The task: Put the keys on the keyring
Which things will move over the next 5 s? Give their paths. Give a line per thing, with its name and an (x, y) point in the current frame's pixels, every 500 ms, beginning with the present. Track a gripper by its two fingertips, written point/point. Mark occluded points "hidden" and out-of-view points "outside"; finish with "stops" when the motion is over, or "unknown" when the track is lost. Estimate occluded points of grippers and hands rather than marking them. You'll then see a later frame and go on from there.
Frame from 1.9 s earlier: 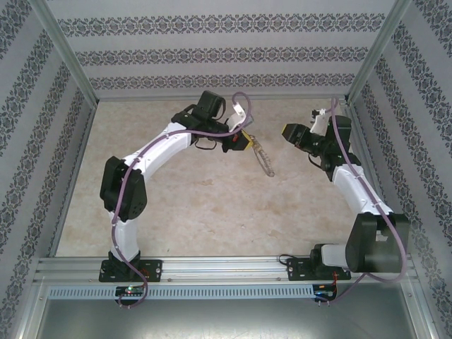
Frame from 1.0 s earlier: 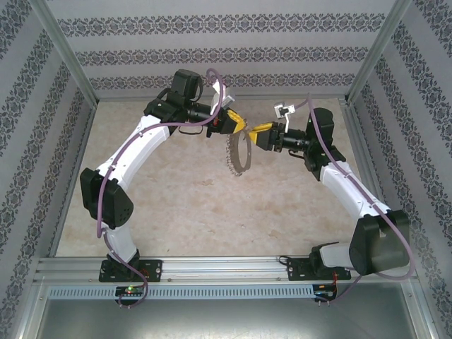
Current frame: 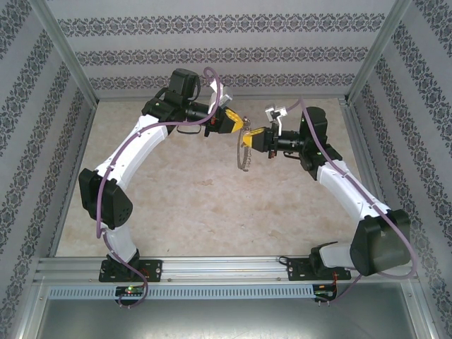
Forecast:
large metal keyring with small rings: (244, 144) (243, 145) (242, 146) (241, 148) (240, 148) (238, 150) (235, 155) (234, 164) (232, 168) (226, 173) (225, 188)
yellow key: (243, 143) (243, 141) (244, 140) (244, 141) (244, 141) (243, 143) (242, 146) (240, 154) (237, 158) (234, 162) (246, 184)
robot's left gripper: (242, 125)/(242, 125) (241, 124)/(241, 124) (241, 125)/(241, 125) (241, 126)/(241, 126) (241, 126)/(241, 126) (241, 126)/(241, 126) (240, 133)/(240, 133) (240, 139)/(240, 141) (237, 148)/(238, 150) (234, 145)/(235, 148) (230, 145)/(231, 147)
robot's right gripper: (244, 138)/(244, 138) (245, 141)/(247, 137) (250, 128)/(252, 125) (244, 126)/(245, 123) (243, 125)/(243, 124) (242, 125)/(242, 125) (241, 132)/(241, 132) (240, 139)/(240, 139) (238, 148)/(238, 148) (235, 154)/(235, 154) (235, 157)/(235, 157)

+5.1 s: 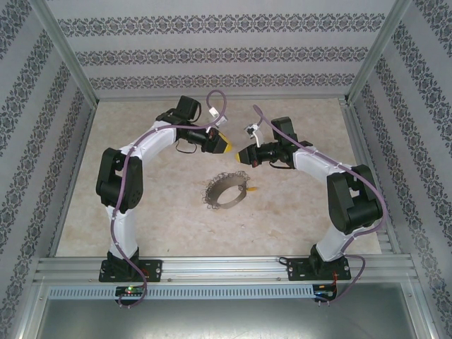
large metal keyring with small rings: (226, 191) (226, 191) (226, 191) (226, 191) (224, 190) (232, 176) (237, 164) (237, 160) (236, 160) stops
yellow key: (250, 189) (250, 189) (250, 189) (250, 189) (249, 190) (242, 171) (242, 155) (244, 152) (243, 154) stops
robot's left gripper: (230, 146)/(231, 149) (228, 155)/(230, 157) (228, 146)/(231, 149) (228, 145)/(231, 149) (229, 144)/(232, 148) (229, 139)/(231, 143) (231, 136)/(232, 141) (233, 135)/(233, 139) (235, 141)/(234, 144) stops
robot's right gripper: (235, 157)/(236, 157) (242, 166)/(247, 165) (243, 185)/(249, 184) (243, 186)/(248, 185) (246, 185)/(247, 185) (242, 159)/(242, 159) (241, 139)/(241, 139) (243, 139)/(243, 139) (241, 140)/(241, 139) stops

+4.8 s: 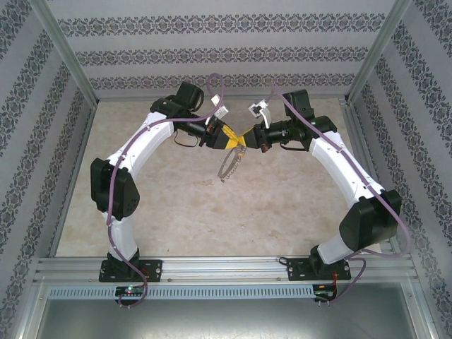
yellow key: (239, 154) (242, 155) (240, 154) (239, 153) (240, 153) (241, 153) (242, 151) (241, 138) (242, 145) stops
robot's left gripper: (237, 142)/(237, 145) (233, 136)/(233, 141) (234, 135)/(234, 139) (235, 135)/(235, 139) (235, 140)/(235, 141) (235, 140)/(235, 141) (236, 140)/(236, 140) (237, 135)/(237, 135) stops
robot's right gripper: (238, 141)/(239, 140) (239, 142)/(239, 141) (237, 139)/(237, 139) (237, 140)/(237, 140) (237, 140)/(237, 140) (237, 140)/(237, 139) (237, 139)/(237, 139) (237, 128)/(241, 125) (247, 130)/(250, 128) (248, 137)/(251, 135) (243, 140)/(245, 138)

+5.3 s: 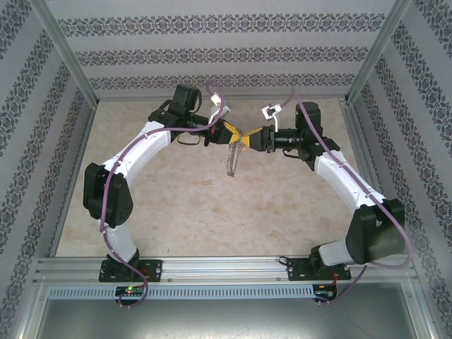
yellow key: (242, 148) (243, 149) (243, 150) (244, 149) (243, 150) (242, 151) (239, 142) (238, 138) (237, 141) (237, 143) (236, 145)
robot's left gripper: (239, 137)/(239, 137) (239, 137)/(239, 137) (239, 137)/(239, 137) (239, 137)/(239, 138) (239, 138)/(239, 138) (239, 138)/(239, 138) (233, 122)/(233, 126) (219, 111)/(220, 118) (222, 121)/(221, 128) (229, 127)/(228, 134) (232, 127)/(230, 133)
robot's right gripper: (242, 140)/(244, 138) (242, 140)/(244, 139) (242, 142)/(244, 139) (245, 140)/(247, 137) (243, 141)/(244, 139) (241, 142)/(242, 141) (237, 130)/(238, 130) (234, 120)/(235, 120) (236, 132)/(236, 132) stops

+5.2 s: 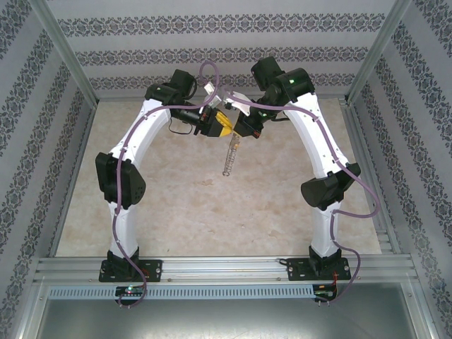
large metal keyring with small rings: (232, 151) (232, 151) (234, 146) (238, 143) (232, 144) (234, 145) (234, 146) (232, 147) (235, 146) (235, 144) (233, 143)
yellow key: (236, 146) (237, 146) (238, 142) (240, 138) stops
robot's left gripper: (231, 129)/(231, 132) (231, 130)/(230, 135) (232, 129)/(231, 135) (235, 130)/(234, 136) (231, 123)/(231, 130) (231, 121)/(230, 129) (233, 122)/(231, 129) (235, 125)/(234, 130) (235, 128)/(235, 129) (236, 126)/(236, 126) (238, 123)/(238, 123)
robot's right gripper: (235, 133)/(235, 133) (235, 134)/(235, 134) (236, 134)/(236, 133) (237, 126)/(237, 126) (237, 126)/(237, 126) (237, 127)/(237, 126) (237, 127)/(237, 126) (236, 127)/(236, 127) (237, 128)/(237, 128) (240, 127)/(244, 120) (242, 138)/(247, 132)

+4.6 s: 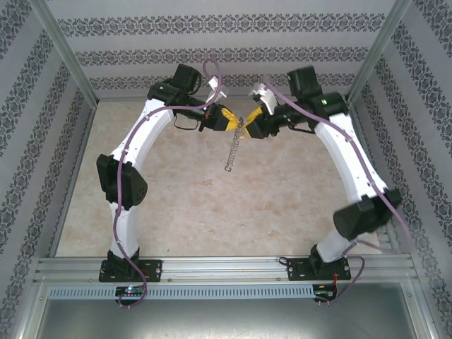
large metal keyring with small rings: (235, 144) (233, 142) (235, 143) (237, 144) (232, 141) (234, 142) (238, 143) (233, 146) (227, 148) (230, 150) (234, 152)
robot's left gripper: (237, 125)/(237, 126) (238, 123)/(238, 123) (238, 123)/(238, 123) (239, 123)/(239, 123) (239, 122)/(239, 123) (240, 122)/(239, 122) (239, 121)/(239, 121) (224, 110)/(224, 118) (221, 117)/(221, 123) (224, 125)/(223, 131) (230, 131)/(229, 136)
robot's right gripper: (244, 129)/(248, 121) (239, 137)/(244, 131) (237, 133)/(237, 133) (235, 141)/(237, 137) (250, 123)/(253, 118) (241, 123)/(244, 120) (240, 123)/(240, 123) (241, 112)/(241, 112) (234, 130)/(234, 130) stops

